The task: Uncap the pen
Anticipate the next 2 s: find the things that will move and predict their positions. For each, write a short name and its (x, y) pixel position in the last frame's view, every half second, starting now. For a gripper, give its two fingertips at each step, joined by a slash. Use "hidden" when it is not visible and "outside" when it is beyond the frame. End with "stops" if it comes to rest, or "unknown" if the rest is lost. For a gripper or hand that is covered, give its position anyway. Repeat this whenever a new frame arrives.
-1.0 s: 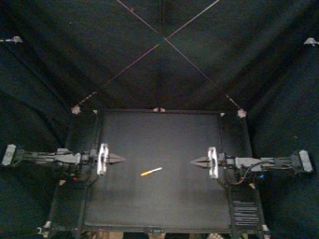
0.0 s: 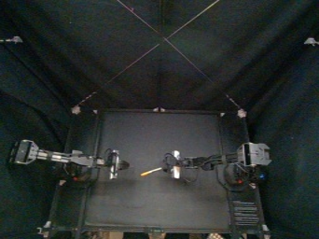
left gripper: (130, 164)/(130, 166) (131, 162)/(131, 168) (133, 159)/(132, 169) (137, 160)/(137, 169) (143, 162)/(143, 167)
right gripper: (162, 161)/(162, 170) (159, 164)/(159, 170) (156, 167)/(156, 170) (156, 166)/(156, 169) (157, 164)/(157, 167)

